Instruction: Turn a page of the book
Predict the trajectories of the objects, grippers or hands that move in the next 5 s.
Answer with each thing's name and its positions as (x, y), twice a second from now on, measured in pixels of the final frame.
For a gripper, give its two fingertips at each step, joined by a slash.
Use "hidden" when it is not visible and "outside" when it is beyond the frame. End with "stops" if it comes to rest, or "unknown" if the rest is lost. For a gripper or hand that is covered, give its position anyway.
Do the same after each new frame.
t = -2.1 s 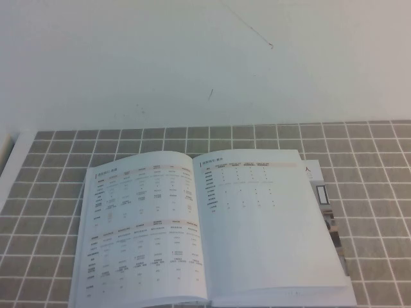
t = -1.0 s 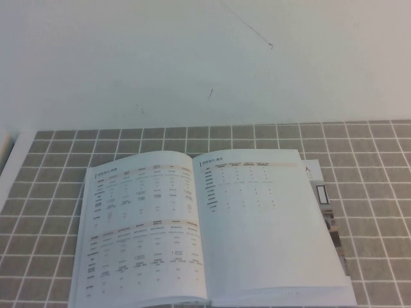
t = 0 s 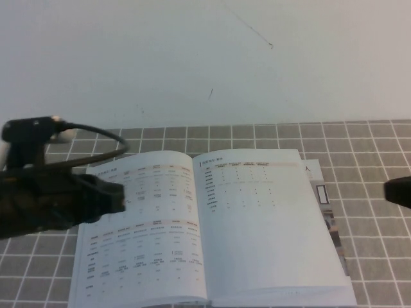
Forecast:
robot's left gripper: (120, 188)/(120, 188) (190, 203)/(190, 203) (192, 221)/(192, 221) (199, 223)/(199, 223) (199, 215)/(199, 215) (184, 236)/(184, 236) (183, 235)/(183, 235) (182, 213)/(182, 213) (179, 243)/(179, 243) stops
robot's right gripper: (387, 190)/(387, 190) (288, 226)/(288, 226) (285, 263)/(285, 263) (304, 192)/(312, 188) (315, 218)/(331, 216) (315, 243)/(331, 241) (301, 241)/(317, 242) (289, 225)/(303, 226) (304, 231)/(319, 229) (305, 239)/(321, 239) (280, 226)/(290, 227)

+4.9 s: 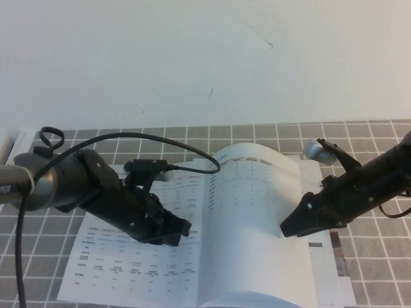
open book with white pages: (202, 231) (203, 232) (203, 233) (204, 234) (205, 234) (207, 234) (207, 232) (207, 230) (209, 228) (209, 225) (209, 224)
robot's left gripper: (181, 242)/(181, 242) (183, 243)/(183, 243) (183, 243)/(183, 243) (185, 243)/(185, 243) (186, 243)/(186, 243) (188, 243)/(188, 243) (189, 242)/(189, 242) (191, 241)/(191, 241) stops
robot's right gripper: (283, 231)/(294, 232) (282, 215)/(290, 220) (321, 236)/(333, 237) (318, 243)/(332, 244) (300, 222)/(311, 226) (325, 239)/(339, 241) (308, 245)/(322, 245) (279, 232)/(292, 234) (256, 206)/(267, 211) (241, 187)/(248, 194) (239, 182)/(244, 189)

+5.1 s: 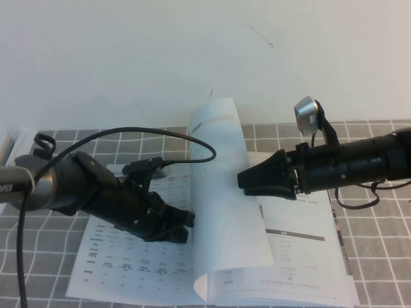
open book with white pages: (209, 224) (211, 223) (210, 221) (209, 221) (209, 221) (209, 221) (199, 215) (189, 208) (188, 207) (189, 209) (196, 211)
brochure with photo cover: (283, 230) (283, 230) (283, 230) (283, 230) (283, 230) (283, 230) (283, 230) (283, 230) (283, 230) (283, 230) (292, 231)
robot's left gripper: (193, 241)/(193, 241) (194, 239)/(194, 239) (193, 202)/(193, 202) (146, 180)/(146, 180) (172, 295)/(172, 295) outside (217, 273)/(217, 273) (212, 245)/(212, 245) (201, 227)/(201, 227) (195, 218)/(195, 218) (178, 234)/(178, 234)
robot's right gripper: (239, 180)/(244, 187) (229, 186)/(233, 191) (226, 184)/(231, 189) (226, 184)/(231, 189) (227, 188)/(232, 193) (227, 189)/(232, 194) (227, 190)/(232, 194) (237, 174)/(241, 176) (284, 219)/(284, 219) (226, 260)/(226, 260) (266, 285)/(266, 285)

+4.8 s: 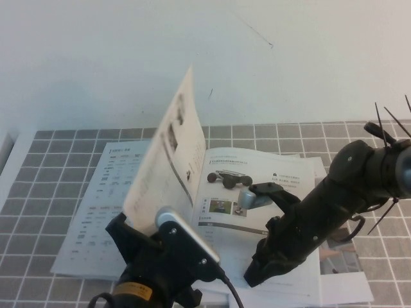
open book with white pages: (193, 207) (201, 218) (205, 224) stops
brochure with photo cover: (290, 231) (296, 231) (299, 232) stops
robot's left gripper: (179, 227)/(179, 227) (170, 262)/(170, 262) (154, 283)/(154, 283) (166, 279)/(166, 279) (177, 218)/(177, 218) (179, 237)/(179, 237) (179, 139)/(179, 139) (125, 207)/(125, 207) (39, 227)/(39, 227) (36, 216)/(36, 216) (34, 218)/(34, 218)
robot's right gripper: (252, 283)/(252, 283) (276, 279)/(276, 279) (274, 279)/(274, 279) (268, 265)/(268, 265) (254, 210)/(254, 210) (252, 223)/(252, 223) (281, 107)/(281, 107) outside outside outside outside

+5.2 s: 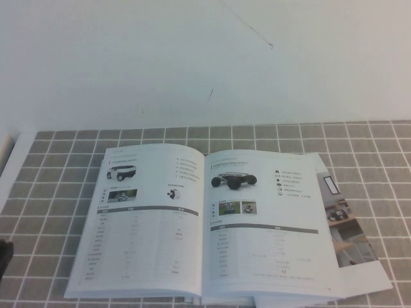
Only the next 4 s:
robot's left gripper: (7, 245)/(7, 245) outside outside stops

